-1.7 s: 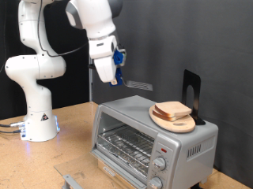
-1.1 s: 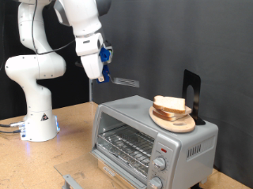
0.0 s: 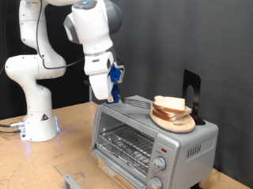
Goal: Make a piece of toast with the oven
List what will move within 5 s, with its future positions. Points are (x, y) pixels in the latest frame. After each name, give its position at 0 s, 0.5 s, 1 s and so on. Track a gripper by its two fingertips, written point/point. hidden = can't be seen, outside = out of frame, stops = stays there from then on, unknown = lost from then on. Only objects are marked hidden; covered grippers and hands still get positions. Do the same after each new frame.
gripper: (112, 100)/(114, 94) (119, 102)/(120, 96) (114, 105)/(115, 99) (111, 103)/(112, 97) (111, 99)/(113, 93) (111, 99)/(113, 93) (114, 102)/(116, 95) (113, 104)/(116, 97) (114, 103)/(116, 97) (112, 105)/(114, 99) (111, 105)/(113, 98)

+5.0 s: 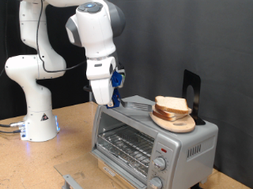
slice of white bread: (172, 105) (172, 105) (172, 105) (174, 105) (176, 105) stops
slotted spatula with blue grip block: (117, 100) (118, 98) (120, 97) (122, 97) (125, 97) (125, 100) (124, 101) (126, 101) (132, 99) (139, 99) (144, 100)
gripper: (111, 105)/(113, 98) (111, 102)/(113, 96) (113, 102)/(115, 95) (117, 102)/(118, 95) (119, 102)/(121, 96) (120, 106)/(121, 100) (118, 107)/(119, 101) (119, 106)/(120, 101) (127, 104)/(127, 99) (135, 104)/(136, 99) (141, 106)/(141, 100)

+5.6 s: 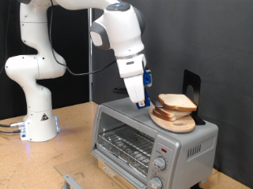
slice of white bread: (177, 102) (166, 98) (154, 93) (143, 88) (121, 92) (99, 95) (87, 127) (82, 150) (99, 152) (118, 147) (122, 144)
slotted spatula with blue grip block: (146, 99) (134, 97) (123, 94) (111, 92) (88, 95) (65, 98) (53, 126) (47, 147) (65, 149) (87, 144) (90, 143)
gripper: (142, 104)/(142, 99) (137, 100)/(137, 94) (130, 98)/(129, 92) (106, 97)/(105, 91) (76, 100)/(76, 94) (59, 103)/(60, 96) (46, 131)/(48, 124) (39, 157)/(42, 149) (58, 155)/(59, 148) (83, 149)/(83, 142) (89, 146)/(88, 140)

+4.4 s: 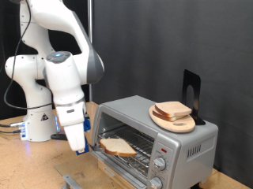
slice of white bread: (117, 147) (122, 145) (123, 144) (123, 144) (123, 144) (123, 144) (123, 144) (126, 143) (132, 142) (138, 140) (138, 140)
slotted spatula with blue grip block: (86, 144) (90, 143) (81, 145) (74, 144) (74, 142) (74, 142) (74, 141) (78, 141) (86, 141) (93, 141) (82, 138)
gripper: (80, 150)/(80, 144) (90, 145)/(89, 139) (76, 150)/(74, 144) (69, 150)/(68, 144) (70, 146)/(69, 140) (71, 145)/(71, 139) (71, 145)/(70, 139) (68, 145)/(68, 139) (79, 144)/(79, 138) (88, 145)/(88, 139) (83, 143)/(83, 136)

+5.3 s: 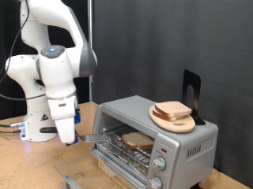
slotted spatula with blue grip block: (75, 136) (67, 131) (60, 110) (65, 97) (93, 90) (116, 87) (131, 85) (135, 89) (139, 93) (139, 97) (137, 99)
gripper: (71, 141)/(71, 134) (63, 139)/(63, 132) (57, 118)/(56, 111) (59, 105)/(58, 99) (90, 97)/(88, 91) (114, 93)/(111, 88) (131, 89)/(128, 85) (144, 93)/(140, 89) (142, 98)/(138, 94) (137, 100)/(133, 96) (135, 103)/(130, 96)

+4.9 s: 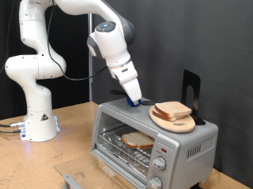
gripper: (135, 102)/(131, 97) (137, 103)/(131, 94) (138, 101)/(131, 94) (137, 103)/(130, 96) (135, 92)/(129, 84) (130, 85)/(124, 75) (111, 75)/(105, 64) (87, 73)/(82, 62) (81, 73)/(81, 56) (50, 89)/(62, 69) (47, 93)/(61, 72)

